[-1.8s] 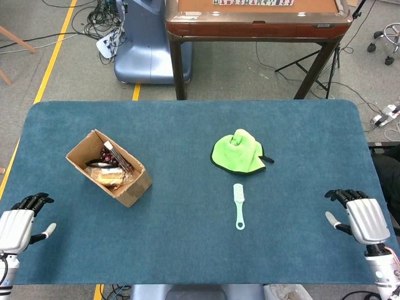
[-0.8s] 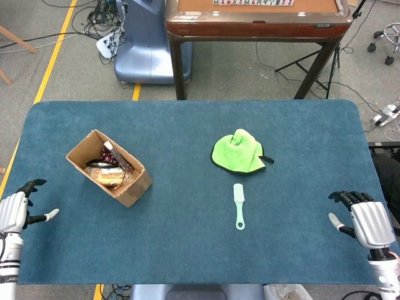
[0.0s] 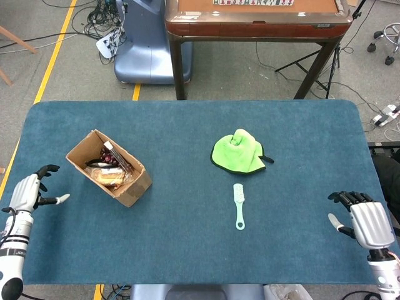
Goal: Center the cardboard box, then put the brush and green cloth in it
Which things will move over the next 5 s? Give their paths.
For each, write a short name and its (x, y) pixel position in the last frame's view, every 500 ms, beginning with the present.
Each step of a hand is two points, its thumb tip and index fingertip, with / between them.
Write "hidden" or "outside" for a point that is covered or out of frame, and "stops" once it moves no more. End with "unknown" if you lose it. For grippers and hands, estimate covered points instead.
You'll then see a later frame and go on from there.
cardboard box: (109, 167) (110, 167) (111, 166) (111, 166) (110, 166) (110, 166) (110, 166) (111, 167) (117, 170) (129, 173) (149, 177)
left robot hand: (69, 195)/(59, 167) (79, 191)/(71, 163) (84, 186)/(78, 164) (83, 182)/(76, 163) (78, 183)/(65, 155) (70, 183)/(51, 150) (75, 183)/(58, 148) (82, 185)/(69, 149) (85, 191)/(75, 155) (93, 200)/(87, 164) (109, 211)/(107, 172)

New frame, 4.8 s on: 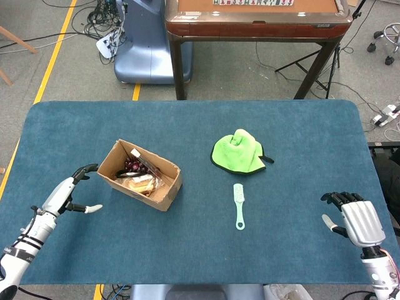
cardboard box: (141, 176) (162, 179) (172, 182) (178, 182) (185, 183) (190, 183) stops
left robot hand: (102, 206)/(98, 168) (119, 218)/(121, 178) (125, 226)/(129, 186) (130, 233)/(137, 192) (138, 238)/(147, 197) (127, 239)/(135, 199) (89, 238)/(90, 197) (62, 234)/(56, 195) (55, 233)/(46, 195) (43, 237)/(31, 199) (37, 236)/(24, 200)
right robot hand: (323, 215)/(321, 199) (323, 216)/(321, 199) (323, 216)/(321, 200) (322, 216)/(320, 200) (322, 216)/(320, 200) (321, 215)/(319, 199) (317, 212)/(316, 196) (299, 204)/(292, 182) (277, 197)/(264, 183) (259, 199)/(246, 186) (249, 202)/(236, 191)

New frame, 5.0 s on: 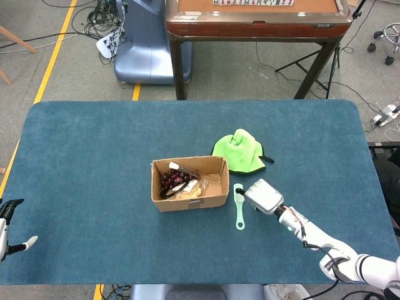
mint green brush: (239, 206) (239, 206) (239, 206) (243, 206) (250, 209) (255, 211) stops
left robot hand: (37, 236)/(24, 200) (36, 236)/(23, 200) (36, 237)/(22, 201) (36, 238)/(23, 201) (36, 237)/(24, 201) (37, 237)/(25, 201) (35, 237)/(22, 201) (33, 238)/(18, 202) (31, 238)/(17, 202) stops
right robot hand: (249, 202)/(236, 191) (245, 202)/(231, 191) (242, 204)/(230, 192) (251, 204)/(239, 193) (263, 205)/(251, 194) (270, 207)/(258, 195) (266, 212)/(254, 197) (260, 217)/(248, 202) (257, 217)/(248, 206) stops

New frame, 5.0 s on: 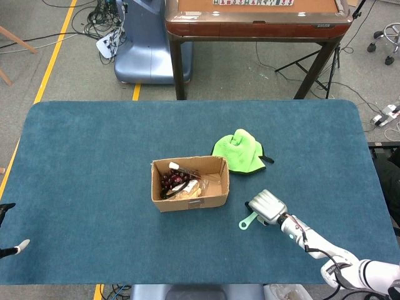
mint green brush: (257, 212) (258, 212) (258, 212) (257, 208) (251, 202) (241, 187) (215, 178) (204, 184) stops
right robot hand: (258, 217)/(249, 209) (258, 217)/(250, 209) (258, 216)/(251, 209) (257, 213)/(250, 206) (252, 208)/(244, 199) (241, 193)/(235, 184) (216, 184)/(210, 174) (206, 187)/(189, 169) (213, 182)/(192, 158) (248, 157)/(237, 134) (268, 158)/(253, 122)

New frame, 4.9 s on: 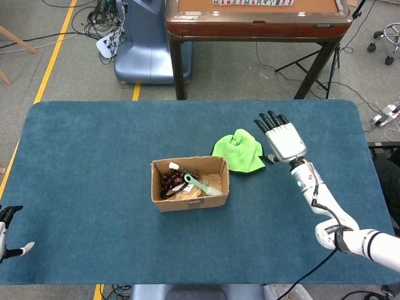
green cloth: (239, 152) (239, 152) (239, 152) (235, 153) (234, 131) (214, 140) (206, 155) (205, 174) stops
left robot hand: (34, 242)/(23, 207) (33, 242)/(22, 207) (38, 241)/(25, 206) (34, 242)/(21, 206) (33, 242)/(22, 206) (34, 242)/(22, 206) (33, 242)/(22, 206) (33, 242)/(22, 206) (34, 242)/(22, 206) (38, 238)/(27, 202) (42, 235)/(31, 198)
right robot hand: (269, 156)/(255, 121) (262, 164)/(247, 130) (252, 164)/(239, 130) (248, 159)/(241, 141) (249, 142)/(244, 123) (236, 152)/(227, 130) (228, 166)/(217, 143) (217, 181)/(201, 147) (239, 176)/(223, 137) (298, 188)/(292, 154) (329, 205)/(330, 172)

